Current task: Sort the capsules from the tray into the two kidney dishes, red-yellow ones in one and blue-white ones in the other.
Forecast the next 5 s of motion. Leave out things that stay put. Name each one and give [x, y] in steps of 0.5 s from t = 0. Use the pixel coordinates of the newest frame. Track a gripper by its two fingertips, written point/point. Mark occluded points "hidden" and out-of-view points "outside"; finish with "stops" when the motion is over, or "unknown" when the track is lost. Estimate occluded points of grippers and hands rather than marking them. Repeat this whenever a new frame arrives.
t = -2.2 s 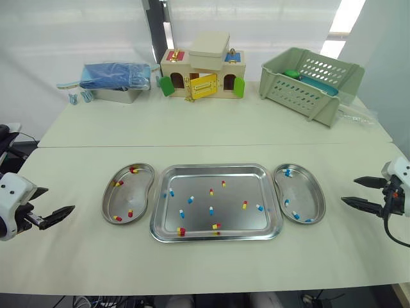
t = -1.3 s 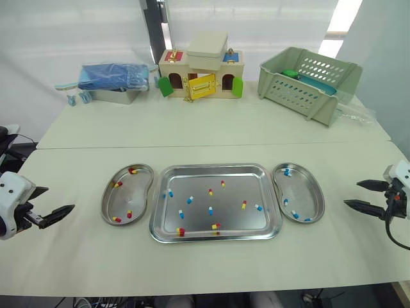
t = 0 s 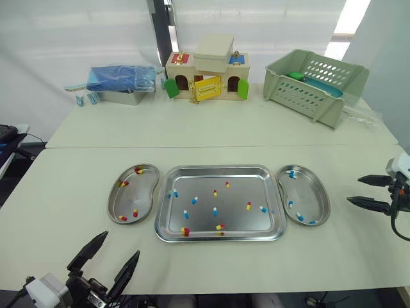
blue-white capsule: [176, 193] [175, 192] [173, 192] [171, 193] hidden hidden hidden [240, 184] [263, 192] [295, 202] [295, 204]
left gripper: [108, 231]/[140, 250] [117, 233]/[148, 253] [113, 241]/[144, 259] [105, 247]/[136, 264] [102, 246]/[133, 264] [100, 244]/[132, 261] [100, 241]/[132, 258] [129, 240]/[154, 270] [152, 241]/[169, 282] [157, 241]/[172, 286] [145, 231]/[163, 270]
right gripper: [357, 180]/[347, 198] [287, 165]/[283, 191] [223, 167]/[215, 193] [181, 178]/[170, 200] [169, 186]/[162, 203] [165, 192]/[162, 203] [165, 193]/[163, 198] [211, 186]/[209, 190] [269, 183]/[266, 190] [308, 184]/[304, 199] [324, 177]/[318, 200]

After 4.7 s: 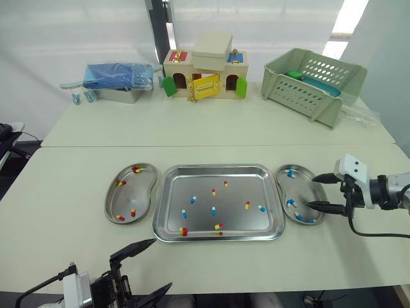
left gripper: [156, 239]/[172, 283] [125, 222]/[144, 257] [63, 197]/[84, 219] [90, 199]/[108, 223] [156, 194]/[162, 227] [171, 212]/[165, 246] [180, 214]/[176, 229] [187, 218]/[184, 233] [190, 221]/[189, 230] [190, 222]/[189, 227] [179, 216]/[177, 220]
right gripper: [311, 180]/[306, 204] [334, 178]/[327, 200] [354, 189]/[346, 211] [345, 204]/[339, 230] [305, 232]/[304, 269] [291, 236]/[287, 273] [286, 237]/[281, 277] [285, 233]/[279, 271] [285, 231]/[278, 268] stops

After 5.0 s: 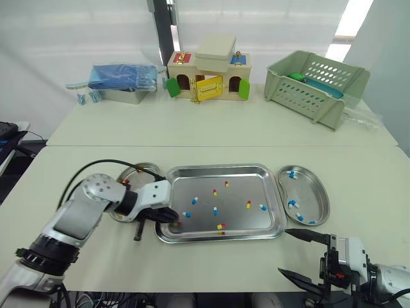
left gripper: [179, 216]/[177, 220] [138, 187]/[139, 190] [120, 188]/[124, 194] [110, 179]/[128, 200] [93, 175]/[114, 195] [67, 189]/[92, 207] [65, 207]/[92, 225] [99, 230]/[126, 252] [132, 253]/[161, 280] [128, 260]/[157, 285] [129, 250]/[159, 276]
right gripper: [284, 230]/[277, 268] [283, 227]/[279, 265] [283, 222]/[279, 260] [289, 218]/[285, 254] [321, 201]/[315, 231] [348, 197]/[339, 221] [361, 192]/[352, 213] [354, 186]/[347, 210] [347, 180]/[341, 206] [308, 179]/[304, 208] [231, 185]/[228, 217]

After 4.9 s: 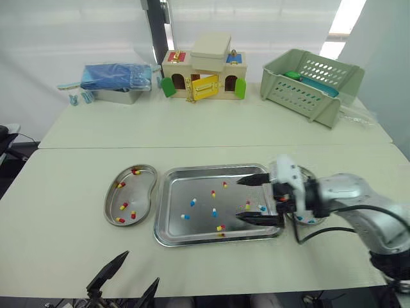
blue-white capsule: [185, 216] [184, 217] [183, 217] [183, 217] [216, 210] [291, 197] [302, 203] [303, 209] [301, 208] stops
left gripper: [129, 251]/[159, 277] [128, 248]/[158, 272] [127, 244]/[159, 268] [129, 241]/[161, 265] [141, 243]/[167, 275] [161, 247]/[179, 293] [158, 244]/[176, 287] [140, 237]/[160, 274] [75, 212]/[102, 232] [47, 193]/[77, 211] [69, 202]/[98, 221]
right gripper: [236, 182]/[235, 216] [208, 198]/[202, 221] [187, 211]/[180, 225] [182, 215]/[179, 223] [215, 208]/[214, 212] [291, 194]/[290, 198] [308, 190]/[303, 202] [323, 182]/[313, 204] [352, 177]/[341, 196] [358, 181]/[347, 200] [356, 182]/[346, 201]

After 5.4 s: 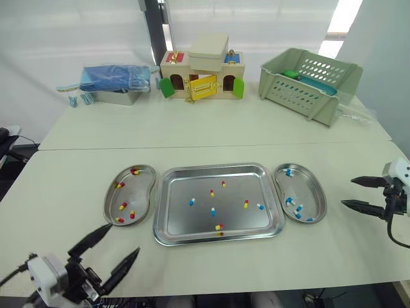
blue-white capsule: [192, 201] [193, 201] [192, 201] [191, 201] [190, 201] [194, 198] [202, 193] [262, 191] [303, 190] [310, 189] [309, 187]
left gripper: [112, 224]/[140, 247] [127, 233]/[157, 255] [129, 235]/[163, 252] [129, 235]/[163, 251] [129, 235]/[163, 251] [136, 235]/[169, 254] [148, 235]/[178, 260] [169, 239]/[194, 276] [180, 239]/[201, 282] [180, 234]/[200, 277] [178, 233]/[199, 273]
right gripper: [350, 181]/[341, 201] [314, 176]/[307, 200] [256, 167]/[253, 197] [228, 177]/[226, 202] [200, 187]/[198, 207] [194, 190]/[192, 204] [202, 189]/[201, 196] [263, 189]/[262, 193] [305, 188]/[303, 193] [311, 188]/[309, 192] [314, 184]/[308, 196]

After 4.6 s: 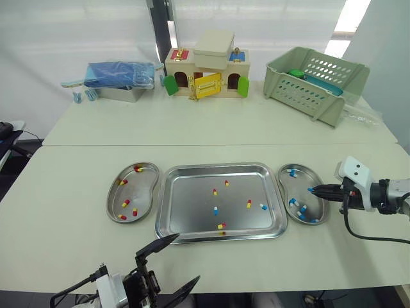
blue-white capsule: [311, 189] [309, 187] [308, 185] [307, 184] [306, 184] [306, 183] [308, 184] [310, 185] stops
left gripper: [179, 234]/[200, 276] [178, 233]/[199, 273] [131, 212]/[153, 244] [84, 192]/[108, 214] [55, 184]/[79, 200] [55, 188]/[79, 204] [110, 186]/[125, 210] [172, 199]/[178, 231] [205, 208]/[208, 239] [216, 210]/[218, 234] [223, 215]/[224, 228]
right gripper: [313, 187]/[311, 192] [315, 183]/[307, 197] [333, 185]/[324, 202] [352, 186]/[341, 206] [362, 189]/[351, 210] [358, 187]/[348, 208] [326, 210]/[322, 242] [303, 224]/[301, 261] [299, 223]/[293, 259] [299, 222]/[291, 257] [299, 222]/[290, 257]

